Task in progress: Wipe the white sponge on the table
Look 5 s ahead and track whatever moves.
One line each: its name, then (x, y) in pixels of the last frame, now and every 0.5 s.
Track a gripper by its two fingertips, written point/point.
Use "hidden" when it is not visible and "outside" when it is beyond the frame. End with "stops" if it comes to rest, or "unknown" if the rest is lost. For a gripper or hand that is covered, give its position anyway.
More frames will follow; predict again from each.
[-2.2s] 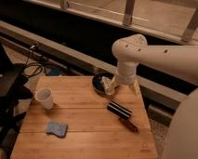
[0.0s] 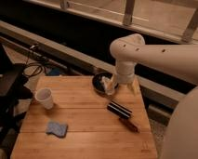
robot's right gripper: (111, 90)/(135, 95) (109, 90)/(133, 94) (107, 91)/(131, 94) (105, 90)/(130, 93) (90, 90)/(113, 93) (76, 93)/(100, 95) (68, 96)/(92, 96) (61, 99)/(85, 97) (57, 103)/(82, 100) (55, 106)/(80, 101) (54, 109)/(78, 104)

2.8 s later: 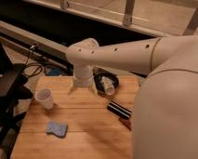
robot's right gripper: (72, 95)/(96, 95) (65, 98)/(89, 96) (59, 102)/(84, 99) (56, 104)/(81, 101) (54, 108)/(79, 103) (53, 112)/(77, 107) (51, 114)/(75, 107) (52, 113)/(75, 110) (50, 116)/(73, 111) (49, 118)/(72, 113) (48, 120)/(71, 115)

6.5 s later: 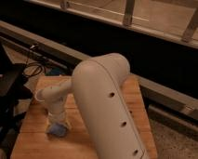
blue-grey sponge: (58, 130) (58, 130) (58, 131) (59, 130) (62, 128) (64, 124) (66, 126) (66, 126) (65, 126) stops
robot's right gripper: (47, 134)/(69, 129) (51, 133)/(67, 130) (61, 132)/(68, 131) (70, 130)/(71, 130) (64, 129)/(76, 127) (58, 126)/(81, 122) (57, 125)/(79, 121) (59, 126)/(76, 123) (65, 126)/(71, 125) (66, 126)/(67, 125) (66, 124)/(67, 124)

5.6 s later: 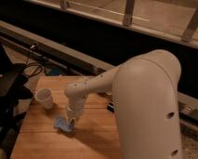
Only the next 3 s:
blue-grey sponge: (64, 124) (68, 122) (72, 121) (74, 118) (73, 114) (75, 122) (76, 127)
robot's right gripper: (72, 123)/(74, 123) (76, 122)/(77, 121) (80, 120)/(81, 120) (83, 119)/(84, 119) (79, 113)/(81, 113) (76, 119)/(77, 119) (87, 126)/(88, 126)

